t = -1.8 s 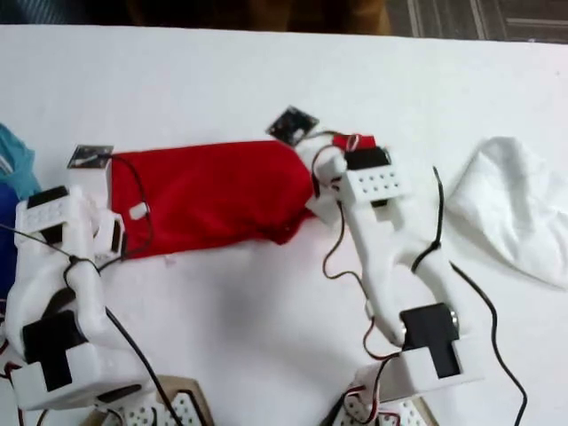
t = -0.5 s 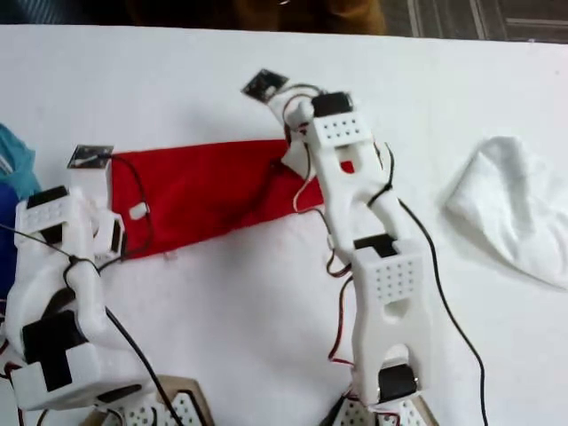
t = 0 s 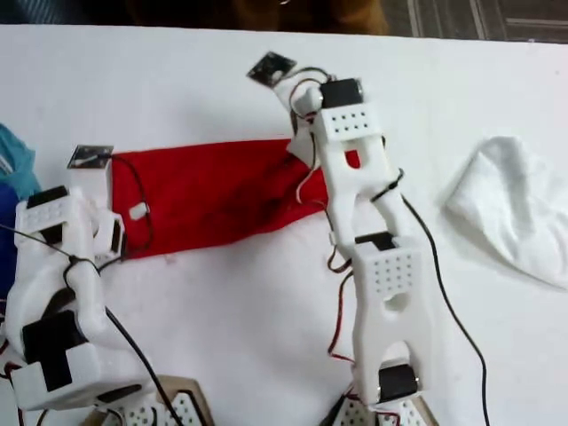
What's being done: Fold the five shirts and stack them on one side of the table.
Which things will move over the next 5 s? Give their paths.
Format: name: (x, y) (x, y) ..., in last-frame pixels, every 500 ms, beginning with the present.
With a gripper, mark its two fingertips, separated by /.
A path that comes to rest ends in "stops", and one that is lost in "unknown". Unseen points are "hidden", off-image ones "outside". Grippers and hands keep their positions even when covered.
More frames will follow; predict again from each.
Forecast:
red shirt: (233, 189) (233, 189) (238, 193) (250, 206) (258, 216) stops
left gripper: (121, 236)/(110, 236) (121, 236)/(110, 236) (121, 236)/(110, 236) (126, 236)/(115, 236) (130, 235)/(119, 235) (130, 235)/(119, 235) (130, 235)/(119, 235) (130, 235)/(119, 235) (130, 235)/(119, 235) (124, 224)/(113, 224) (114, 200)/(103, 200)
right gripper: (296, 162)/(305, 167) (285, 182)/(301, 191) (305, 189)/(326, 198) (315, 225)/(334, 232) (319, 248)/(338, 255) (318, 250)/(337, 256) (315, 251)/(335, 257) (311, 261)/(330, 267) (305, 282)/(323, 288) (301, 299)/(320, 304) (303, 297)/(321, 302)

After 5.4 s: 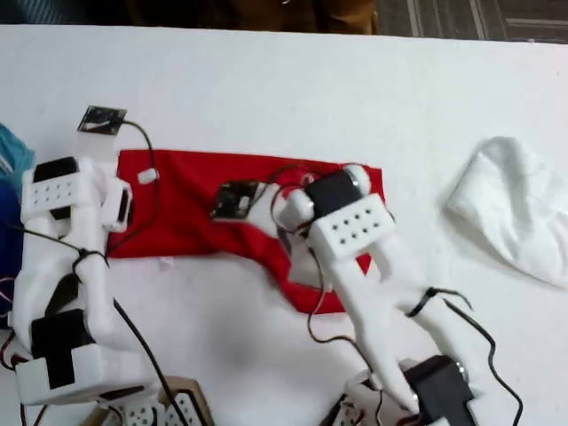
red shirt: (256, 217) (256, 217) (256, 217) (255, 212) (254, 202) stops
left gripper: (122, 197)/(111, 196) (138, 209)/(127, 209) (143, 219)/(131, 219) (148, 221)/(137, 221) stops
right gripper: (306, 277)/(325, 284) (339, 180)/(357, 191) (342, 173)/(359, 183) (344, 165)/(356, 173) (344, 149)/(353, 155) (342, 140)/(355, 148) (340, 147)/(357, 158) (322, 278)/(342, 283) (315, 268)/(335, 274) (317, 236)/(336, 243) (301, 264)/(320, 270)

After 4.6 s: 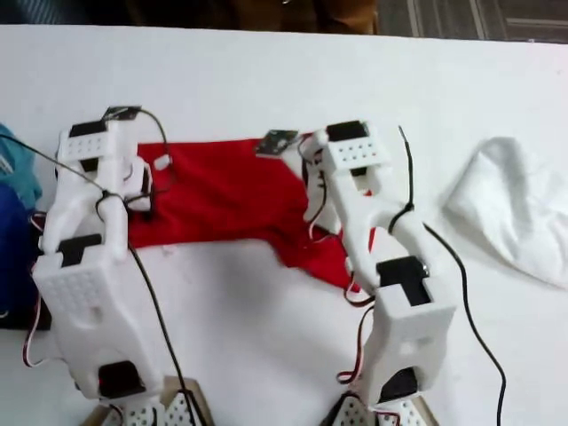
red shirt: (253, 198) (253, 198) (250, 194) (246, 188) (253, 198) stops
right gripper: (317, 230)/(336, 237) (296, 272)/(316, 279) (289, 256)/(299, 260) (295, 221)/(305, 225) (303, 216)/(322, 223) (339, 194)/(357, 203) (346, 203)/(365, 210) (345, 213)/(362, 221) stops

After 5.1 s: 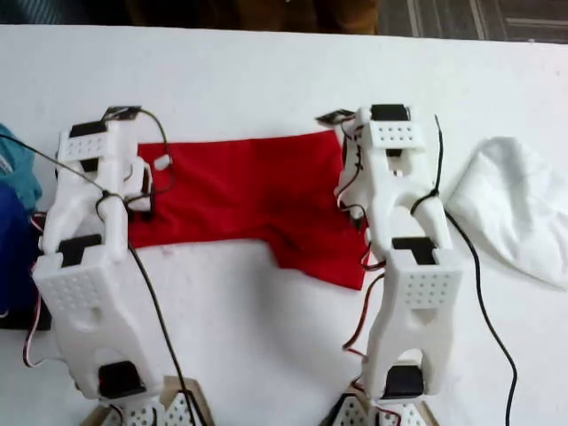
right gripper: (343, 216)/(360, 225) (338, 210)/(354, 218) (320, 180)/(337, 189) (314, 165)/(331, 175) (326, 163)/(342, 172) (342, 160)/(358, 170) (330, 171)/(347, 181) (327, 176)/(344, 185) (323, 181)/(340, 190) (316, 191)/(333, 200) (299, 190)/(316, 199)

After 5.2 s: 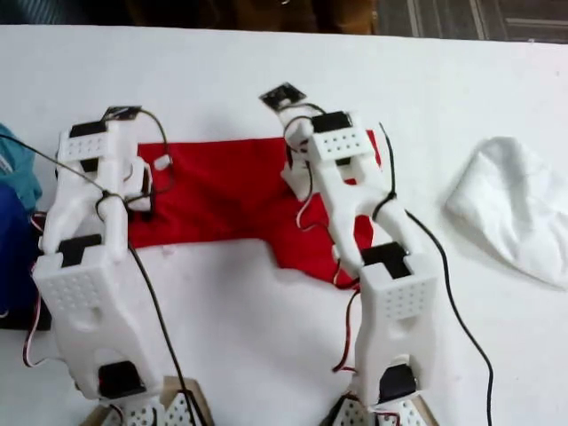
red shirt: (253, 198) (253, 198) (253, 198) (253, 198) (253, 198) (253, 198) (251, 195) (245, 190) (239, 186) (237, 184) (235, 183)
right gripper: (292, 187)/(308, 196) (290, 172)/(306, 181) (295, 178)/(312, 188) (310, 218)/(328, 226) (325, 258)/(344, 264) (334, 277)/(351, 282) (333, 254)/(346, 258) (323, 222)/(332, 226) (297, 195)/(306, 200) (298, 170)/(307, 175) (297, 147)/(307, 153)

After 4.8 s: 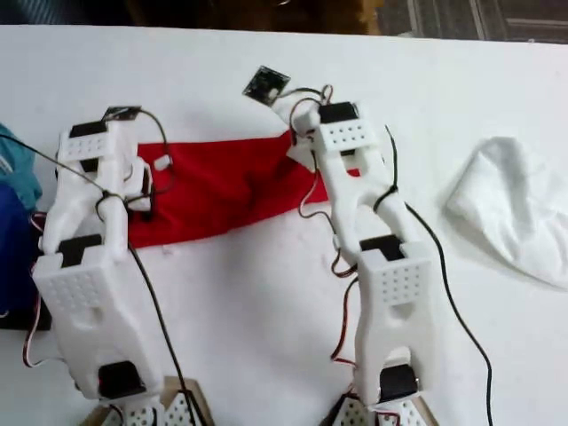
left gripper: (148, 218)/(137, 218) (148, 218)/(137, 218) (148, 218)/(137, 218) (148, 218)/(137, 218) (148, 218)/(137, 218) (148, 218)/(137, 218) (148, 218)/(137, 218) (142, 222)/(123, 222) (136, 230)/(112, 230) (134, 239)/(106, 241) (143, 233)/(118, 238)
right gripper: (298, 155)/(307, 161) (296, 136)/(306, 142) (285, 144)/(295, 150) (274, 152)/(284, 158) (263, 160)/(272, 166) (302, 151)/(311, 157) (338, 166)/(348, 172) (357, 144)/(367, 151) (366, 134)/(375, 140) (365, 129)/(375, 136) (362, 125)/(372, 131)

